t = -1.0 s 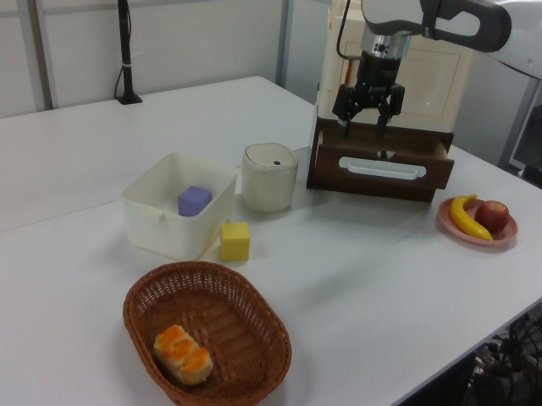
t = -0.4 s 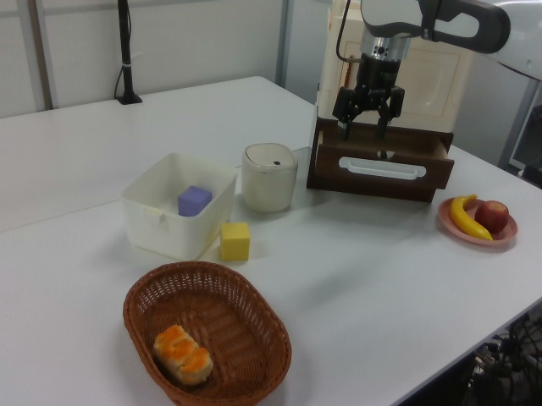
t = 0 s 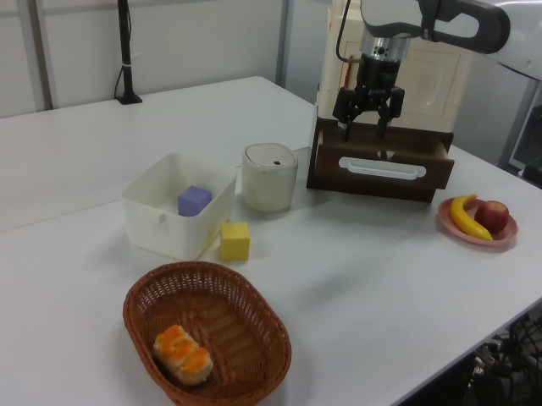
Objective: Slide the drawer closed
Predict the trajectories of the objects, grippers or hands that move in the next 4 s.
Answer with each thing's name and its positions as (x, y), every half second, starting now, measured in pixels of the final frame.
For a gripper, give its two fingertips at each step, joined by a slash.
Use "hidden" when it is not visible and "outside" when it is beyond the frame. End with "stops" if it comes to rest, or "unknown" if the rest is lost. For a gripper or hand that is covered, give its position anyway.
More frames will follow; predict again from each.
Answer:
brown drawer with white handle: (383, 157) (383, 157) (383, 157) (384, 156) (383, 149) (381, 144) stops
gripper: (378, 137)/(344, 139) (372, 150)/(351, 151) (375, 166)/(363, 165) (375, 178)/(364, 177) (383, 172)/(372, 171) (386, 159)/(375, 157) (388, 154)/(376, 153) (390, 137)/(358, 141) (369, 135)/(335, 141)

